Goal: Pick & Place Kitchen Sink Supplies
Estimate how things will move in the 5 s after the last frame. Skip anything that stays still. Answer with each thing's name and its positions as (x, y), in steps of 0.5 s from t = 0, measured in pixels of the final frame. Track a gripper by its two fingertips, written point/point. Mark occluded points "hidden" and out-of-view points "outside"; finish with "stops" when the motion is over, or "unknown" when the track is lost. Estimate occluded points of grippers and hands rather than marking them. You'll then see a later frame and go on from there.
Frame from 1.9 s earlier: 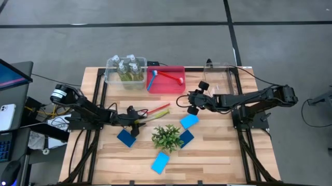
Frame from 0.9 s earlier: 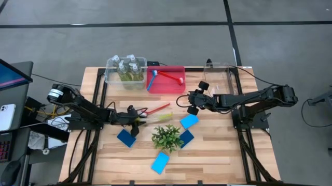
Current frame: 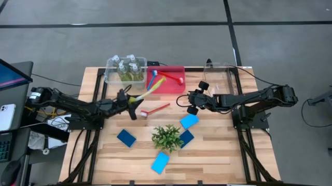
yellow-green dish brush: (147, 90) (157, 81) (169, 73) (164, 85) stops
robot's left gripper: (142, 97)/(144, 100) (150, 87)/(152, 91) (159, 79)/(162, 82) (159, 78)/(160, 79) (160, 80)/(161, 81) (161, 86)/(163, 89) (154, 105)/(156, 112) (146, 106)/(149, 113) (149, 109)/(151, 116) (150, 112)/(151, 117) (150, 113)/(151, 115)
robot's right gripper: (187, 93)/(188, 91) (189, 94)/(190, 92) (193, 99)/(193, 97) stops

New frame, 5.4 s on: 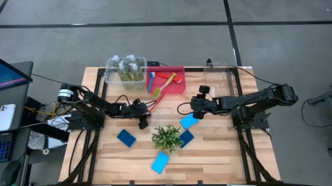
red dish brush: (155, 105) (155, 105) (156, 103) (157, 102) (158, 100) (161, 91) (164, 80) (165, 77) stops
robot's left gripper: (150, 112)/(151, 115) (151, 112)/(151, 115) (152, 112)/(153, 115) (153, 112)/(153, 115) (153, 110)/(154, 113) (157, 103)/(158, 106) (161, 92)/(162, 95) (161, 88)/(162, 91) (161, 88)/(163, 91) (162, 86)/(163, 88) (161, 84)/(164, 88)

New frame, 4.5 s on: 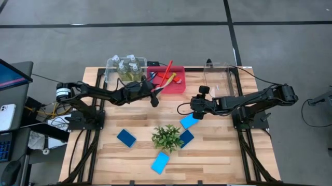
robot's left gripper: (162, 86)/(163, 88) (161, 84)/(164, 88) (160, 82)/(164, 88) (161, 83)/(164, 89) (156, 92)/(158, 100) (148, 114)/(149, 120) stops
robot's right gripper: (191, 99)/(192, 97) (191, 99)/(192, 97) (191, 99)/(192, 97) (192, 105)/(192, 103) (194, 119)/(194, 116) (192, 121)/(192, 119) (192, 123)/(191, 121) (193, 119)/(193, 119) (195, 116)/(195, 116) (196, 116)/(196, 116) (194, 122)/(194, 117)

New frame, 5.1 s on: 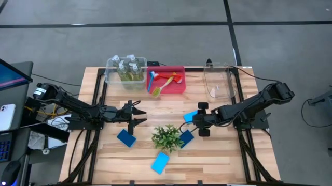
light blue sponge: (192, 117) (192, 117) (194, 115) (198, 108) (206, 96) (214, 83) (216, 78) (213, 83) stops
robot's left gripper: (147, 113)/(147, 119) (147, 113)/(147, 119) (147, 114)/(147, 119) (147, 114)/(147, 119) (147, 113)/(147, 119) (147, 113)/(147, 119) (147, 113)/(147, 119) (147, 114)/(147, 119) (144, 125)/(143, 132) (142, 126)/(141, 133) (144, 120)/(144, 127)
robot's right gripper: (194, 122)/(194, 116) (194, 123)/(194, 117) (195, 120)/(194, 118) (195, 112)/(195, 112) (199, 97)/(199, 97) (215, 81)/(215, 81) (218, 81)/(219, 80) (217, 81)/(219, 80) (211, 86)/(213, 84) (200, 116)/(200, 112) (193, 138)/(192, 134)

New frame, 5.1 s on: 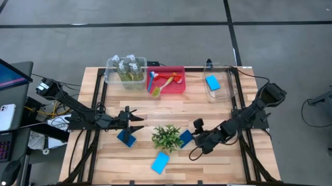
dark blue sponge: (185, 139) (184, 139) (184, 139) (184, 139) (185, 139) (185, 138) (186, 137) (186, 136) (187, 135) (191, 133) (193, 126)
robot's left gripper: (144, 120)/(144, 127) (144, 120)/(144, 127) (144, 120)/(144, 127) (144, 120)/(144, 127) (144, 120)/(144, 127) (144, 120)/(144, 127) (144, 120)/(144, 127) (144, 120)/(144, 127) (144, 120)/(144, 127) (144, 119)/(144, 125) (143, 113)/(144, 119)
robot's right gripper: (192, 139)/(191, 136) (189, 144)/(188, 141) (190, 143)/(189, 140) (189, 145)/(188, 142) (188, 143)/(187, 140) (189, 143)/(188, 140) (189, 147)/(188, 143) (187, 143)/(186, 138) (189, 139)/(189, 138) (193, 138)/(193, 138) (197, 132)/(197, 132)

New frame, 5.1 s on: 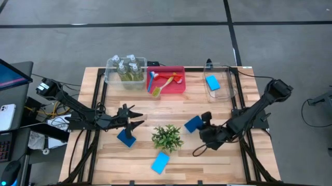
dark blue sponge: (193, 124) (202, 89) (215, 77) hidden hidden (219, 97) stops
dark blue sponge: (127, 138) (127, 138) (127, 138) (127, 138) (127, 138) (127, 138) (127, 138) (127, 138) (127, 138) (131, 135) (135, 131)
robot's left gripper: (143, 115)/(144, 121) (143, 115)/(144, 121) (143, 115)/(144, 121) (144, 123)/(144, 130) (139, 132)/(139, 137) (134, 138)/(133, 144) (136, 136)/(135, 142) (128, 131)/(128, 137) (122, 137)/(122, 143) (126, 135)/(126, 140) (133, 132)/(133, 133)
robot's right gripper: (197, 128)/(197, 128) (205, 92)/(205, 92) (215, 79)/(216, 78) (214, 80)/(217, 77) (209, 93)/(212, 89) (206, 107)/(208, 103) (202, 132)/(202, 128) (202, 136)/(202, 132) stops

